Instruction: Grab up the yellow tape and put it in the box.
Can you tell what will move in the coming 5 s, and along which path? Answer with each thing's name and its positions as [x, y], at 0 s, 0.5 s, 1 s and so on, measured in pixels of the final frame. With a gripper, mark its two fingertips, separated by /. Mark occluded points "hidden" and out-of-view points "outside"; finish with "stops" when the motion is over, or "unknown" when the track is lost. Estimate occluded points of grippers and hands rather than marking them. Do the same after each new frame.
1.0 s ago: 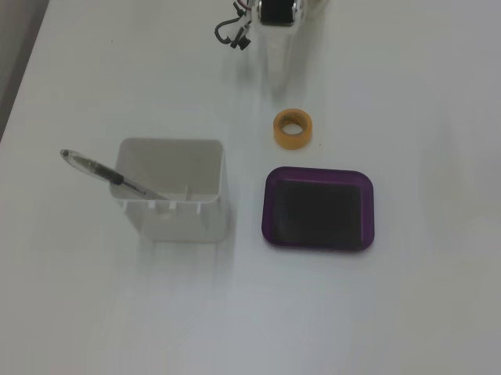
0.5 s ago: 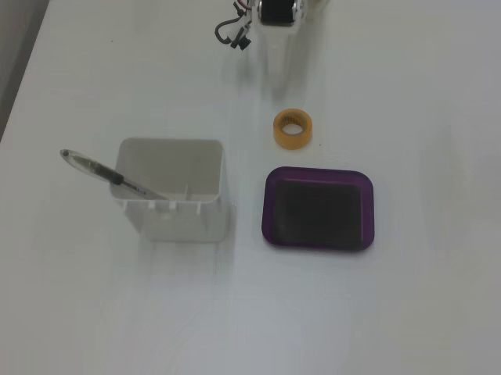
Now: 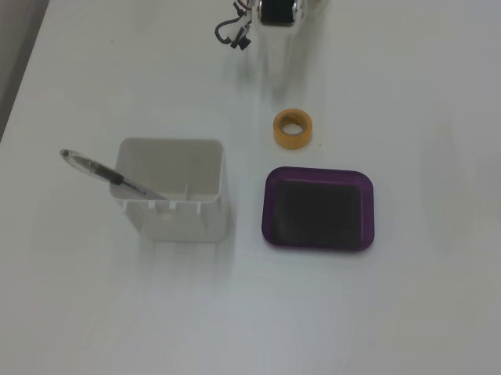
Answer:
yellow tape roll: [293, 129] [293, 129] [293, 129] [293, 129] [290, 130] [284, 132] [277, 134] [276, 134] [276, 134] [278, 132] [292, 118]
gripper: [278, 81]/[277, 82] [277, 76]/[276, 77] [276, 74]/[275, 75] [274, 68]/[273, 69] [315, 76]/[316, 82] [314, 83]/[316, 96] [300, 98]/[300, 112] [300, 99]/[301, 112] [285, 105]/[284, 118] [284, 109]/[284, 122] [286, 105]/[286, 106]

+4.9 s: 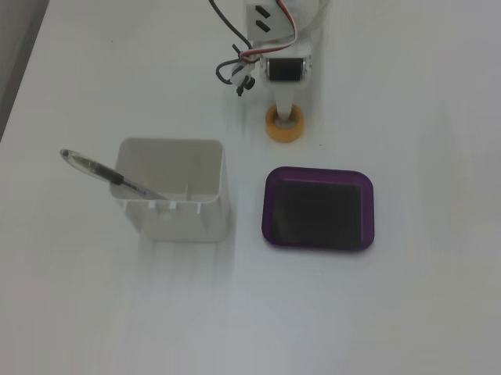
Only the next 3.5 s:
yellow tape roll: [284, 123] [326, 96] [356, 93] [372, 145] [347, 195] [345, 204] [344, 210] [344, 210]
gripper: [284, 106]/[284, 109] [302, 96]/[302, 96] [360, 77]/[360, 77] [366, 140]/[366, 141] [347, 184]/[347, 184] [342, 188]/[346, 196] [356, 106]/[363, 112] [330, 45]/[335, 46]

